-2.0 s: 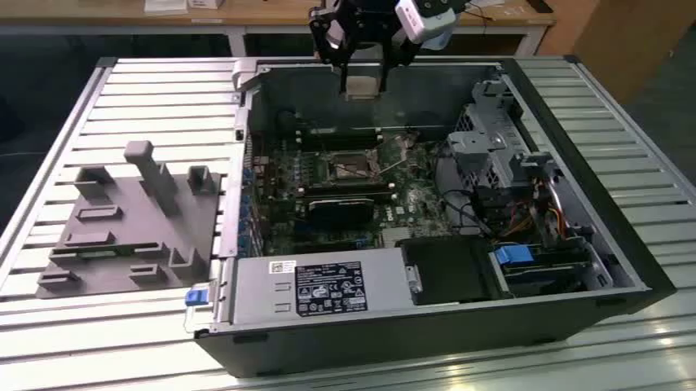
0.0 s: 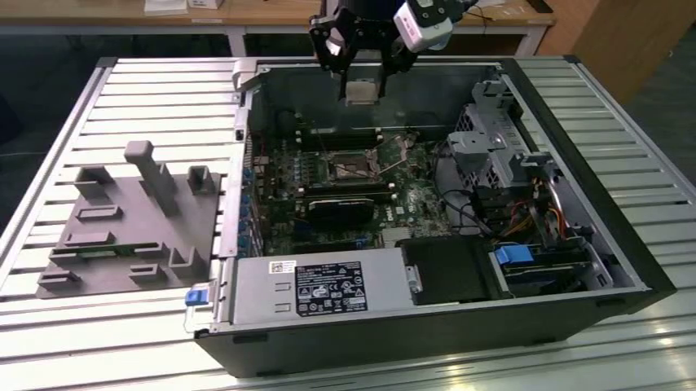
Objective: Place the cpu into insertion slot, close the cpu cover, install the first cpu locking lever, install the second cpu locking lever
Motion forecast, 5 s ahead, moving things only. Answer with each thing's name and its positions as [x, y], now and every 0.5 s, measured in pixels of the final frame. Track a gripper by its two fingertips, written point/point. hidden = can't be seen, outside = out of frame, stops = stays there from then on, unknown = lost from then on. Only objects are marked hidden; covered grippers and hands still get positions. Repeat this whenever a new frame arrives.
silver cpu chip: [361, 93] [361, 96] [361, 99] [361, 102] [361, 104] [361, 107] [361, 109] [361, 110] [361, 112] [360, 114] [359, 118]
gripper: [378, 93]/[346, 93] [378, 97]/[346, 96] [377, 100]/[346, 100] [377, 103]/[346, 103] [377, 105]/[346, 105] [377, 107]/[346, 107] [377, 108]/[346, 108] [376, 110]/[346, 110] [376, 112]/[345, 112] stops

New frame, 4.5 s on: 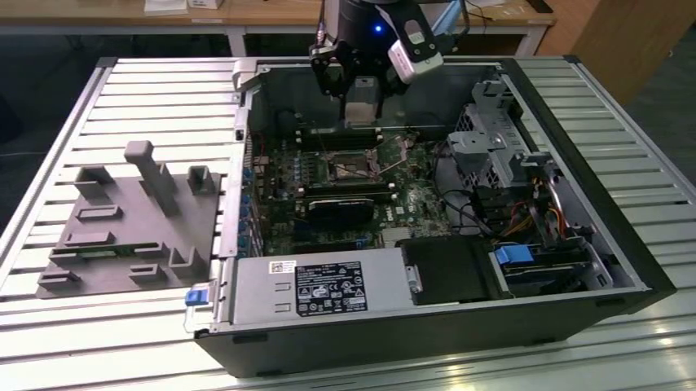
silver cpu chip: [360, 114] [359, 118] [359, 121] [358, 125] [358, 129] [357, 130] stops
gripper: [376, 114]/[345, 114] [375, 117]/[345, 117] [374, 121]/[344, 121] [373, 125]/[343, 125] [373, 128]/[343, 127] [373, 130]/[344, 128] [374, 132]/[345, 128] [375, 135]/[346, 129] [375, 137]/[347, 129] stops

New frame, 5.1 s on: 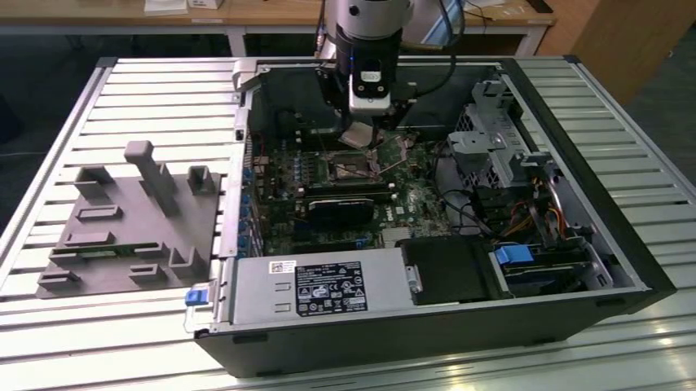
gripper: [376, 141]/[350, 130] [376, 142]/[352, 130] [376, 144]/[353, 130] [375, 145]/[355, 130] [375, 147]/[356, 130] [375, 148]/[358, 131] [374, 149]/[359, 131] [373, 151]/[361, 132] stops

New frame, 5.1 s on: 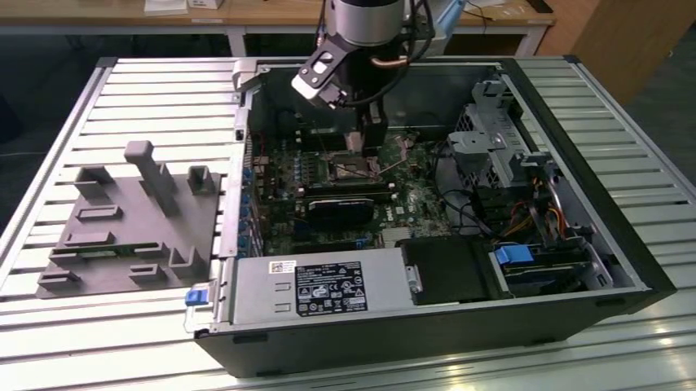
silver cpu chip: [359, 141] [358, 143] [357, 146] [356, 149] [356, 151] [356, 152] [356, 154] stops
gripper: [370, 155]/[365, 134] [369, 156]/[365, 136] [367, 159]/[363, 138] [365, 162]/[361, 141] [365, 164]/[361, 144] [365, 166]/[361, 145] [364, 167]/[361, 147] [364, 169]/[360, 149] stops

